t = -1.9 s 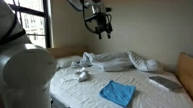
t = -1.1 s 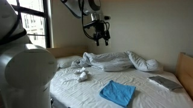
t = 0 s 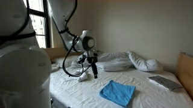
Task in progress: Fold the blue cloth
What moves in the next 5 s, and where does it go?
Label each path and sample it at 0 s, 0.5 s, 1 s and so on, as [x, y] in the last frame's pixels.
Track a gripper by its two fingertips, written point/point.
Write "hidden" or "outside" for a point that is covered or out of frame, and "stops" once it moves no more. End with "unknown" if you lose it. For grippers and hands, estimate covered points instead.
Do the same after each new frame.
gripper: [96, 78]/[94, 73] [100, 85]/[102, 78] [104, 95]/[108, 88] [106, 106]/[111, 97] [111, 106]/[116, 98] [111, 106]/[116, 97] [119, 103]/[122, 95] outside/[118, 103] [126, 101]/[125, 92] [129, 92]/[127, 83] [122, 91]/[123, 82]

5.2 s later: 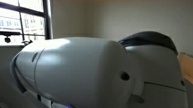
gripper: [123, 94]/[124, 84] [119, 103]/[120, 94] [116, 105]/[118, 97] [117, 103]/[119, 97] [117, 100]/[118, 94] [117, 96]/[118, 93] [117, 91]/[117, 90] [117, 88]/[117, 87] [116, 96]/[117, 95] [116, 97]/[116, 94] [113, 94]/[113, 88]

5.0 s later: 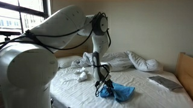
blue cloth: [118, 91] [118, 91] [118, 91] [118, 90] [118, 90] [117, 90] [117, 89] [115, 88] [113, 87] stops
gripper: [113, 94]/[113, 88] [111, 96]/[111, 90] [111, 95]/[112, 92] [112, 91]/[112, 90] [112, 89]/[112, 88] [109, 96]/[109, 91] [108, 92]/[107, 85] [106, 81]/[104, 75] [101, 80]/[100, 74] [101, 76]/[99, 71] [101, 77]/[99, 71]

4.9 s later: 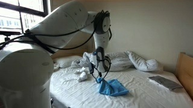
gripper: [101, 76]/[99, 71] [92, 75]/[93, 69] [90, 72]/[93, 67] [91, 70]/[95, 66] [86, 68]/[91, 65] [78, 73]/[85, 69] [78, 73]/[85, 69] [81, 75]/[88, 72] [87, 77]/[93, 73] [92, 78]/[97, 73] [95, 81]/[100, 76]

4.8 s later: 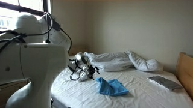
gripper: [94, 80]/[99, 74] [96, 83]/[100, 78] [98, 81]/[100, 78] [98, 79]/[98, 78] [96, 79]/[97, 79] [98, 77]/[98, 76] [100, 73]/[100, 73] [88, 71]/[90, 71] [85, 79]/[90, 77] [90, 83]/[95, 79] [91, 83]/[96, 78]

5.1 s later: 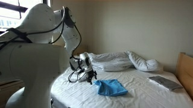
blue cloth: [111, 88] [111, 88] [111, 88] [111, 88] [111, 87] [109, 86] [107, 84] [108, 84] [109, 82] stops
gripper: [92, 84]/[96, 79] [95, 88]/[99, 83] [98, 86]/[100, 83] [99, 83]/[100, 83] [99, 81]/[99, 81] [99, 74]/[99, 74] [99, 72]/[99, 72] [104, 70]/[105, 70] [110, 68]/[110, 68] [111, 73]/[112, 73] [114, 75]/[114, 75]

